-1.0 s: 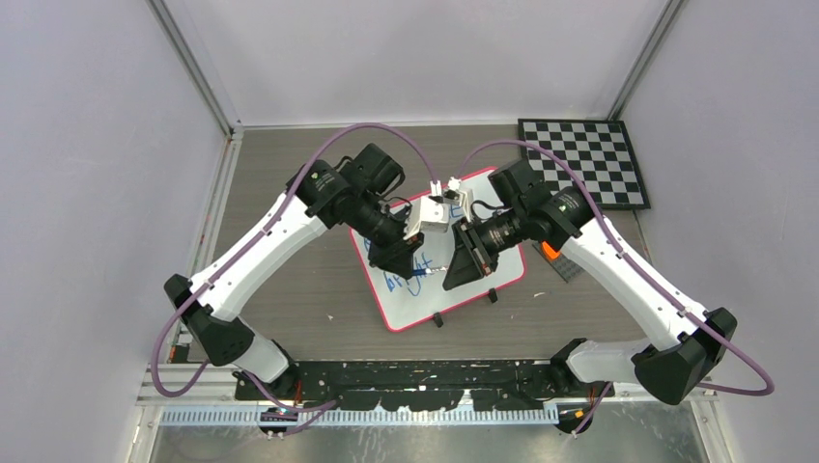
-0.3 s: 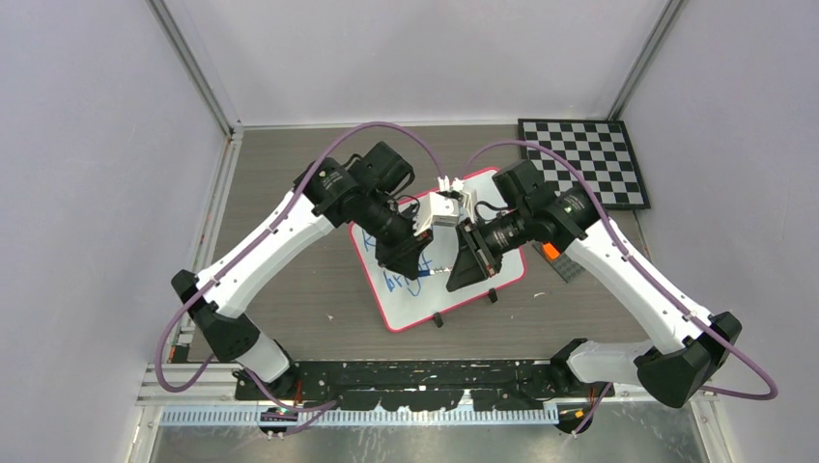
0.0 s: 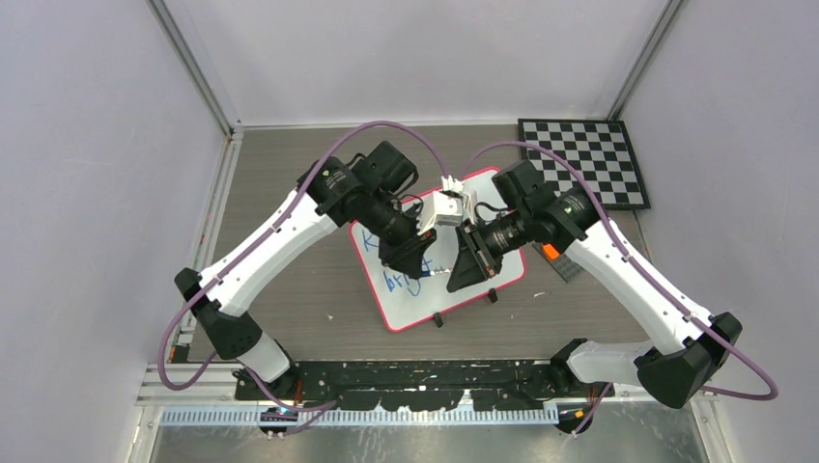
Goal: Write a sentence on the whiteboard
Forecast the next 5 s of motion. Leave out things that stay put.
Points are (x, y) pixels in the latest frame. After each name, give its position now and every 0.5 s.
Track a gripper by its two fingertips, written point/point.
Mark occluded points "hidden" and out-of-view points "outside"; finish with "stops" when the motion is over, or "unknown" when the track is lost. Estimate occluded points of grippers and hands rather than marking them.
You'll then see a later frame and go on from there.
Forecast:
white marker with blue cap: (439, 270) (434, 265) (438, 264) (438, 256) (408, 233) (324, 181) (300, 221) (299, 282) (304, 289) (308, 295) (308, 295)
robot's left gripper: (422, 273)/(423, 276) (415, 251)/(413, 273) (419, 259)/(418, 273) (422, 267)/(422, 272) (415, 239)/(416, 244) (327, 184)/(330, 186) (289, 272)/(292, 273) (287, 301)/(290, 302) (289, 306)/(295, 311) (286, 293)/(300, 303) (260, 199)/(289, 212)
robot's right gripper: (448, 288)/(449, 287) (447, 280)/(449, 278) (443, 277)/(445, 276) (443, 278)/(444, 277) (453, 242)/(465, 235) (481, 207)/(498, 204) (501, 221)/(523, 219) (506, 229)/(531, 226) (506, 231)/(531, 228) (507, 233)/(534, 228) (549, 191)/(579, 191)

